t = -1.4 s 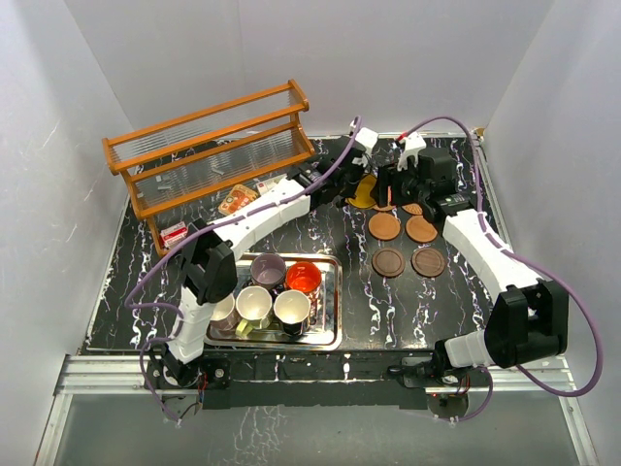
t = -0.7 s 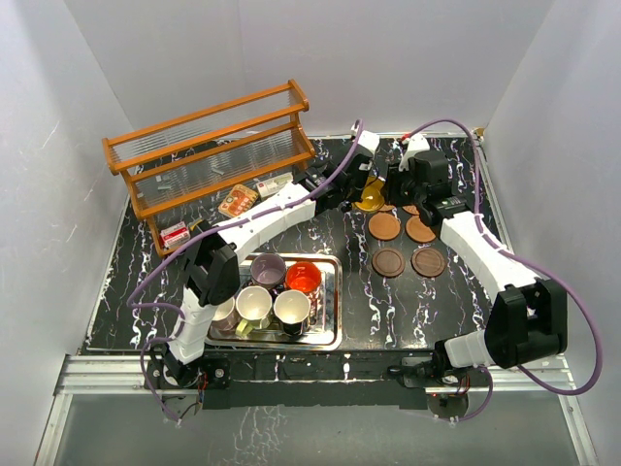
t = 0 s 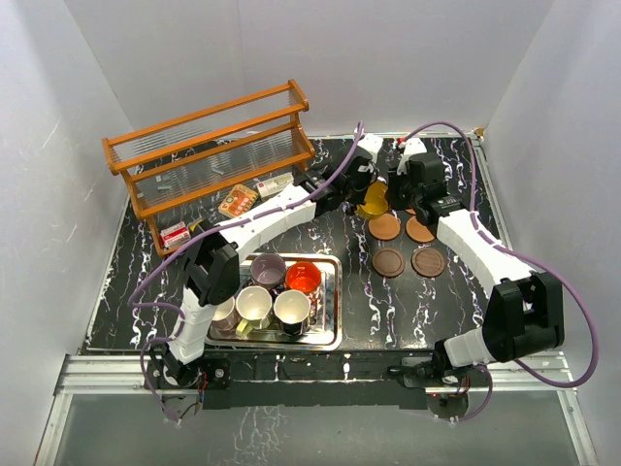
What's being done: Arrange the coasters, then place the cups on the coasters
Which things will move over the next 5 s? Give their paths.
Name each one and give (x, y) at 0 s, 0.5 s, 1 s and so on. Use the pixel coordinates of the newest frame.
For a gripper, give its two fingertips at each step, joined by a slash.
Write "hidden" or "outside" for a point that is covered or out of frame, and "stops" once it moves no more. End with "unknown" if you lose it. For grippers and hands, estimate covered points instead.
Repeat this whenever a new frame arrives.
yellow mug: (373, 200) (392, 197) (412, 195) (423, 193) stops
robot's left gripper: (362, 191)/(364, 192) (357, 187)/(377, 200) (318, 200)/(340, 217) (323, 204)/(341, 223) (324, 205)/(341, 224) (324, 205)/(341, 225) (325, 206)/(341, 225) (324, 208)/(341, 227) (321, 209)/(338, 229) (296, 216)/(313, 241) (258, 225)/(280, 248)
robot's right gripper: (389, 194)/(393, 194) (429, 196)/(433, 195) (447, 177)/(450, 176) (434, 181)/(437, 180) (430, 180)/(433, 179) (429, 179)/(431, 178) (429, 179)/(432, 178) (428, 181)/(433, 178) (427, 180)/(439, 172) (419, 157)/(449, 140) (392, 176)/(423, 158)

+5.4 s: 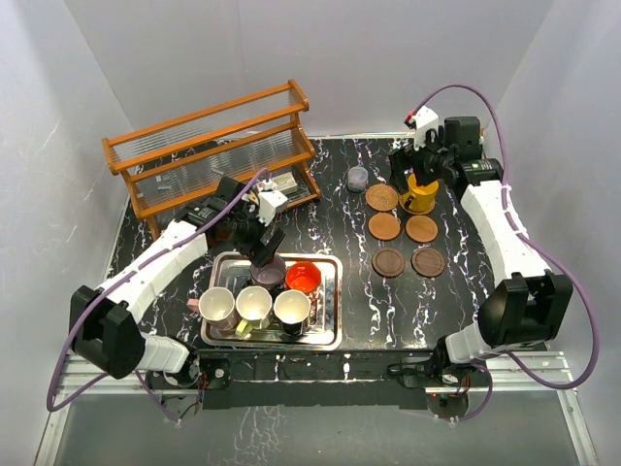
purple mug: (268, 273) (268, 273) (268, 272) (269, 269) (271, 245) (291, 204) (320, 193) (342, 193) (345, 189) (353, 190) (380, 197)
robot's left gripper: (251, 239)/(273, 261) (250, 253)/(266, 266) (255, 261)/(262, 267) (260, 260)/(262, 262) (262, 233)/(263, 234) (277, 193)/(279, 195) (306, 186)/(308, 186) (329, 187)/(332, 188) (329, 182)/(332, 182) (336, 183)/(339, 184) (329, 183)/(350, 196)
robot's right gripper: (390, 180)/(421, 163) (389, 188)/(420, 171) (387, 188)/(417, 171) (387, 190)/(416, 173) (386, 190)/(416, 173) (366, 184)/(394, 168) (345, 177)/(372, 164) (347, 179)/(369, 172) (356, 180)/(369, 176) (365, 184)/(368, 183) (396, 191)/(399, 190)

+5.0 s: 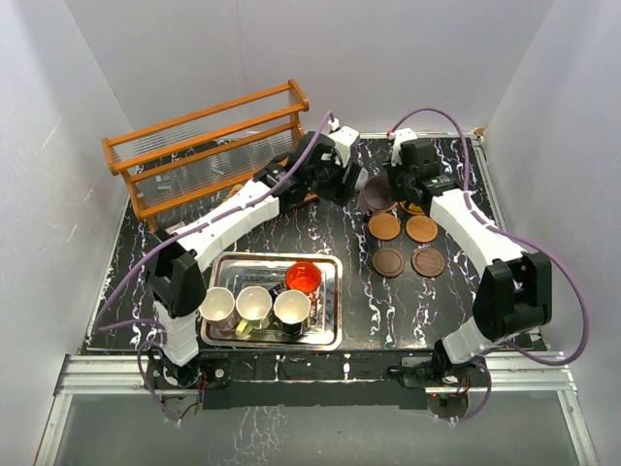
purple mug: (376, 196) (426, 212) (425, 223) stops
robot's left gripper: (332, 182)/(352, 193) (300, 186)/(325, 207) (299, 196)/(323, 218) (300, 196)/(324, 219) (301, 196)/(324, 219) (301, 197)/(324, 220) (301, 197)/(324, 220) (301, 197)/(324, 220) (299, 201)/(321, 224) (290, 227)/(304, 255) (299, 256)/(302, 277)
robot's right gripper: (392, 190)/(395, 189) (443, 207)/(446, 206) (441, 226)/(444, 225) (441, 216)/(445, 216) (443, 215)/(446, 215) (442, 216)/(445, 216) (441, 217)/(444, 217) (440, 215)/(446, 215) (438, 206)/(451, 205) (431, 189)/(455, 188) (419, 199)/(442, 195)

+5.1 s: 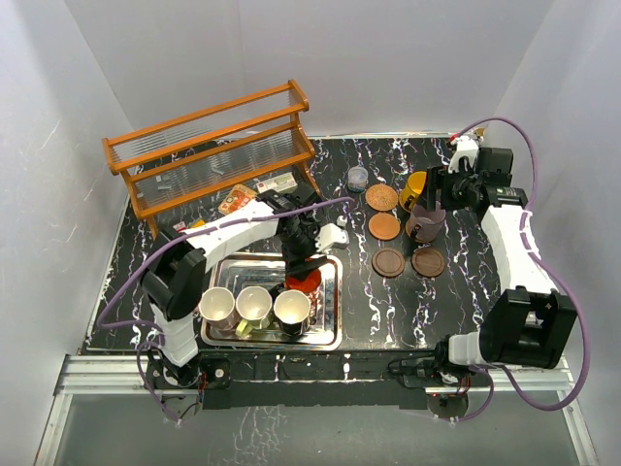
red-orange mug: (302, 281) (300, 281) (305, 255) (327, 201) (347, 181) (351, 181) (361, 182) (383, 191) (412, 212) (439, 236) (436, 247)
robot's left gripper: (300, 262)/(303, 280) (300, 267)/(301, 270) (301, 245)/(302, 247) (325, 174)/(327, 176) (332, 167)/(334, 169) (333, 169)/(336, 170) (340, 169)/(349, 172) (332, 169)/(359, 185) (316, 180)/(341, 202) (314, 181)/(340, 204) (313, 175)/(341, 198)
robot's right gripper: (419, 200)/(441, 197) (417, 200)/(440, 196) (405, 192)/(427, 186) (373, 174)/(394, 165) (362, 171)/(382, 164) (360, 174)/(375, 169) (373, 176)/(376, 175) (395, 185)/(398, 184) (431, 208)/(435, 207) (461, 236)/(464, 236) (452, 248)/(455, 248)

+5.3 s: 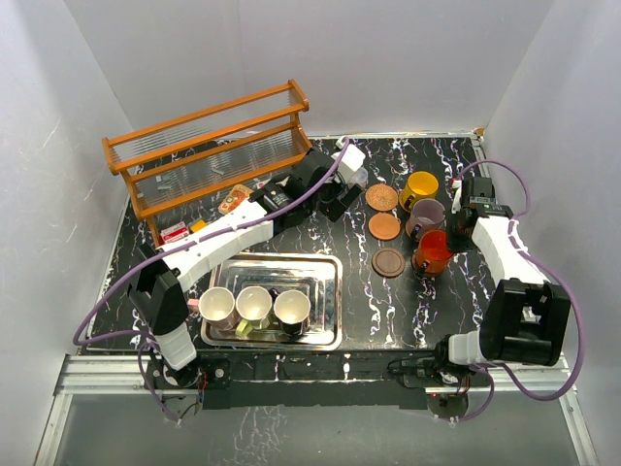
black mug with white interior: (291, 311) (291, 311) (291, 311) (291, 311) (291, 311) (291, 311) (291, 311) (291, 311) (291, 311) (295, 308) (303, 290)
robot's left gripper: (313, 176)/(340, 200) (313, 176)/(340, 200) (313, 176)/(340, 200) (312, 176)/(340, 201) (311, 178)/(337, 204) (300, 196)/(322, 226) (285, 242)/(290, 276) (301, 280)/(295, 305) (305, 294)/(301, 305) (304, 300)/(303, 303) (314, 282)/(313, 285)
robot's right gripper: (452, 250)/(455, 250) (450, 252)/(453, 252) (449, 252)/(453, 252) (448, 251)/(454, 252) (443, 250)/(460, 251) (437, 213)/(468, 211) (409, 204)/(436, 194) (398, 214)/(420, 201) stops

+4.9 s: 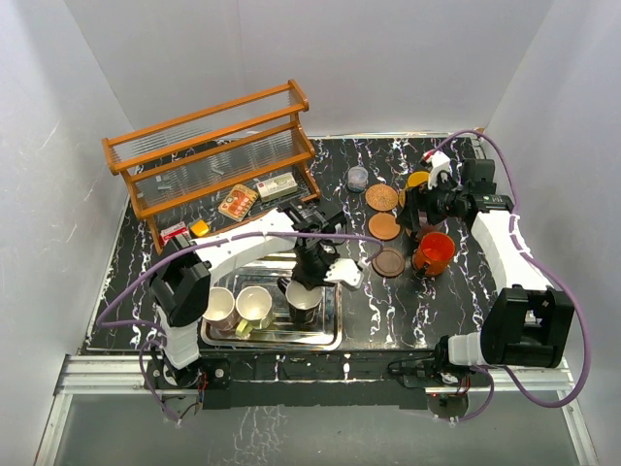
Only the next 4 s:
black mug with white interior: (302, 300) (310, 228) (328, 182) (332, 181) (339, 183) (347, 185) (361, 185) (377, 182) (381, 180)
robot's left gripper: (311, 288)/(310, 290) (315, 214)/(316, 217) (318, 172)/(321, 174) (318, 174)/(321, 175) (326, 176)/(329, 177) (330, 176)/(334, 177) (335, 172)/(348, 176) (319, 178)/(343, 192) (310, 179)/(339, 198)
robot's right gripper: (397, 219)/(419, 207) (403, 184)/(429, 175) (365, 167)/(390, 158) (348, 174)/(370, 167) (352, 176)/(365, 172) (358, 177)/(362, 176) (379, 180)/(382, 179) (393, 181)/(396, 181) (398, 175)/(401, 174)

